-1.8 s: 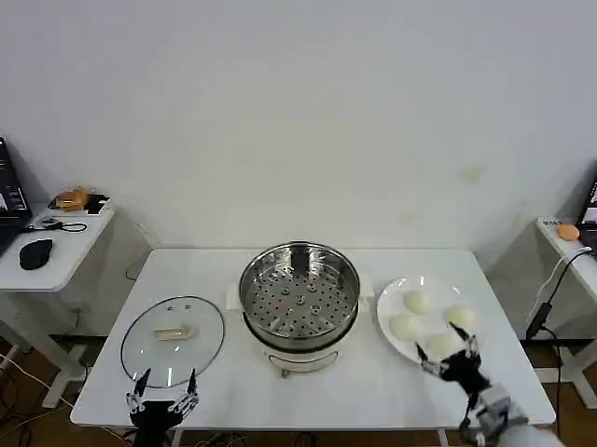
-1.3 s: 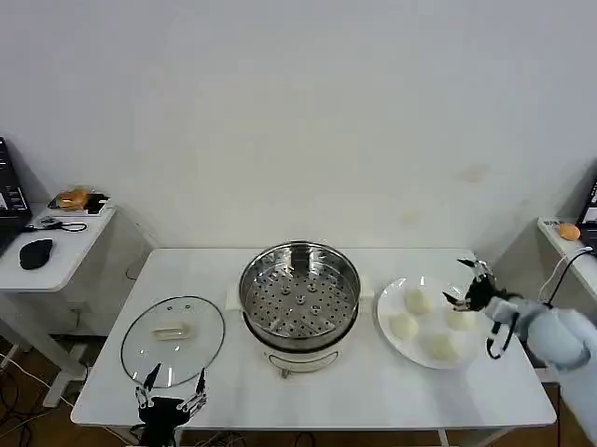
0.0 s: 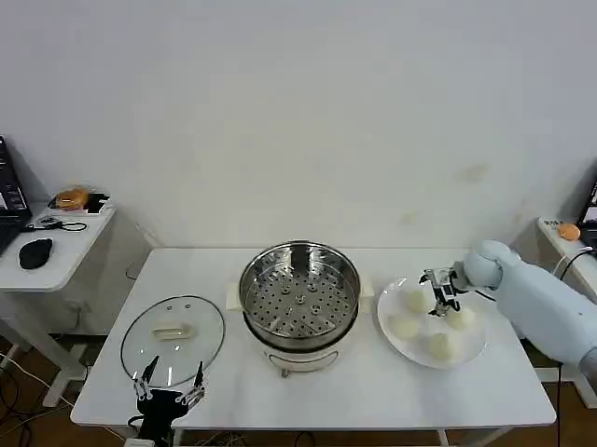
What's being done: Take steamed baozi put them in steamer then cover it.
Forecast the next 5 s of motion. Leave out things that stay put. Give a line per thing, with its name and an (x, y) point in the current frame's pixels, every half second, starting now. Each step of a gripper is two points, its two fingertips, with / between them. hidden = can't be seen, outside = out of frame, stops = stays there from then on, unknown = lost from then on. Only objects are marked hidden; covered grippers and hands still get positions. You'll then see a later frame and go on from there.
white baozi: (418, 301) (418, 301) (418, 301) (420, 290) (395, 247) (347, 231) (309, 254) (296, 266) stops
robot's left gripper: (163, 354)/(202, 359) (163, 354)/(201, 359) (163, 355)/(201, 360) (163, 354)/(201, 359) (160, 352)/(199, 357) (157, 351)/(195, 355) (144, 351)/(183, 353) (137, 351)/(176, 352) (136, 351)/(175, 352) (139, 349)/(178, 350) (146, 335)/(185, 337)
robot's right gripper: (424, 315)/(417, 289) (420, 313)/(415, 293) (423, 315)/(418, 295) (424, 300)/(419, 280) (392, 253)/(387, 231) (340, 243)/(332, 221) (311, 269)/(296, 252) (306, 276)/(288, 264) (309, 278)/(283, 265) (316, 261)/(292, 243) (389, 261)/(371, 233)

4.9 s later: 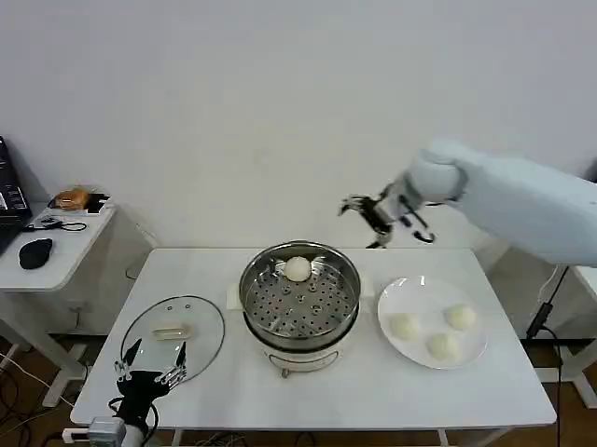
white baozi: (404, 325) (404, 325) (404, 325) (404, 325) (404, 325) (396, 310) (383, 284) (369, 258) (320, 259) (280, 280) (270, 292)
robot's left gripper: (144, 338)/(183, 340) (147, 333)/(186, 336) (143, 337)/(182, 340) (138, 338)/(177, 341) (138, 339)/(177, 342) (138, 340)/(177, 342) (137, 338)/(177, 341) (138, 333)/(177, 336) (132, 329)/(172, 332) stops
robot's right gripper: (373, 253)/(354, 227) (424, 302)/(410, 272) (428, 336)/(416, 307) (411, 344)/(401, 316) (404, 344)/(395, 317) (405, 341)/(399, 319) (410, 324)/(404, 302) (377, 272)/(371, 249) (306, 274)/(300, 249) (274, 301)/(272, 276) (267, 308)/(266, 284)

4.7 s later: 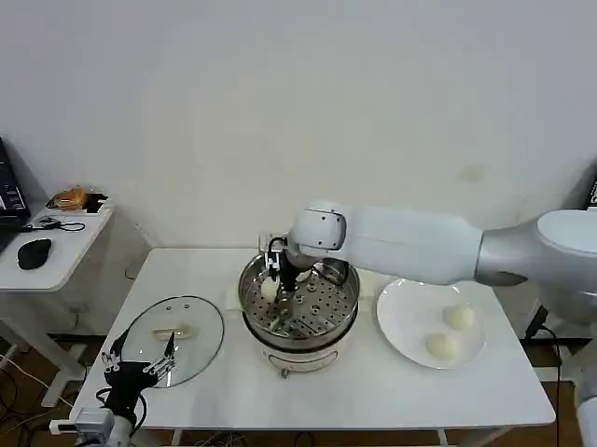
white baozi: (443, 346) (443, 346) (443, 346) (443, 346) (443, 346) (443, 346) (443, 346) (443, 346) (441, 339) (430, 305) (391, 264)
robot's left gripper: (133, 327)/(172, 329) (132, 327)/(172, 329) (135, 326)/(174, 329) (137, 325)/(176, 328) (144, 330)/(182, 333) (143, 337)/(182, 340) (140, 339)/(178, 342) (140, 339)/(178, 342) (140, 339)/(179, 342) (139, 337)/(178, 340) (132, 335)/(172, 338)
robot's right gripper: (271, 305)/(269, 281) (264, 309)/(264, 283) (266, 304)/(266, 274) (332, 282)/(327, 252) (424, 309)/(414, 278) (457, 353)/(444, 322) (454, 365)/(442, 335) (448, 365)/(438, 338) (449, 364)/(441, 341) (439, 328)/(433, 305) (388, 269)/(381, 245)

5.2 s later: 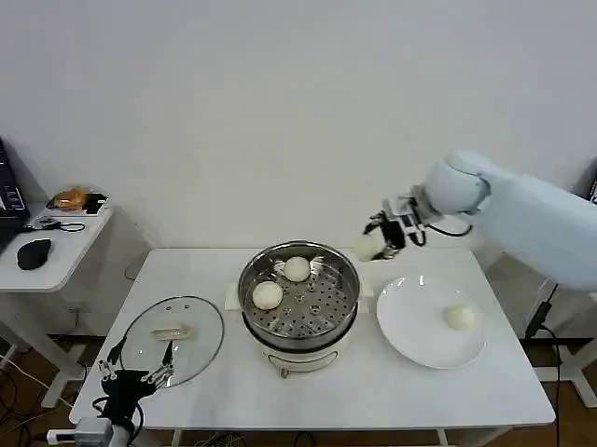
white baozi: (368, 247) (313, 275) (307, 295) (301, 315) stops
white baozi: (460, 317) (460, 317) (460, 317) (460, 317) (460, 317) (460, 317) (460, 317) (460, 317) (460, 317) (460, 317) (450, 303)
robot's right gripper: (364, 263)/(355, 239) (317, 293)/(301, 272) (308, 321)/(287, 305) (312, 334)/(283, 317) (312, 309)/(285, 290) (344, 283)/(324, 256) (436, 297)/(426, 268) (473, 325)/(466, 296) (469, 333)/(464, 305) (461, 331)/(457, 307) (464, 328)/(461, 307)

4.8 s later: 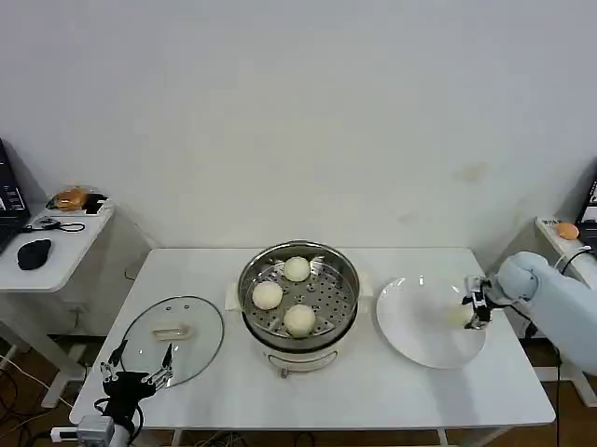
white baozi: (460, 317) (436, 282) (412, 247) (358, 250) (321, 267) (322, 279) (323, 284) stops
robot's right gripper: (463, 330)/(460, 309) (462, 316)/(460, 295) (419, 261)/(417, 238) (344, 260)/(344, 235) (320, 284)/(322, 260) (322, 295)/(324, 272) (323, 301)/(326, 273) (317, 287)/(321, 258) (315, 266)/(326, 235) (340, 250)/(366, 228) (397, 305)/(428, 294)

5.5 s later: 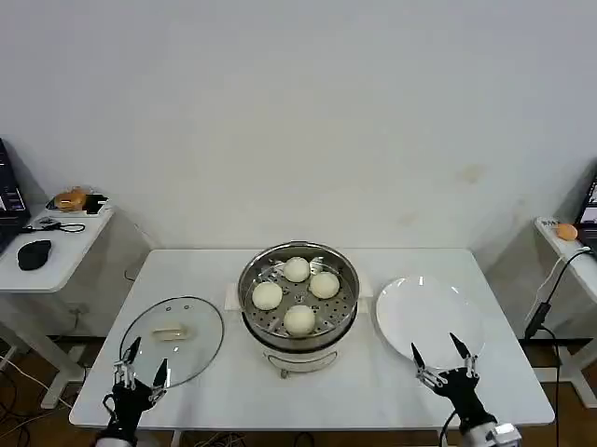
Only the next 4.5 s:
glass lid with cream handle: (173, 341) (173, 341) (173, 341) (173, 341) (173, 341) (171, 341) (160, 333) (152, 316) (149, 292) (195, 279)
robot's left gripper: (146, 341)/(171, 359) (161, 333)/(174, 353) (163, 323)/(172, 344) (163, 314)/(171, 334) (169, 316)/(169, 316) (171, 317)/(171, 317) (166, 312)/(166, 312) (138, 295)/(138, 295) (139, 265)/(139, 265) (197, 249)/(197, 249)
robot's right gripper: (415, 339)/(449, 331) (422, 351)/(456, 344) (423, 356)/(458, 350) (423, 360)/(457, 353) (423, 361)/(457, 355) (421, 362)/(455, 356) (417, 360)/(451, 353) (413, 361)/(446, 353) (408, 363)/(441, 355) (401, 368)/(435, 359)

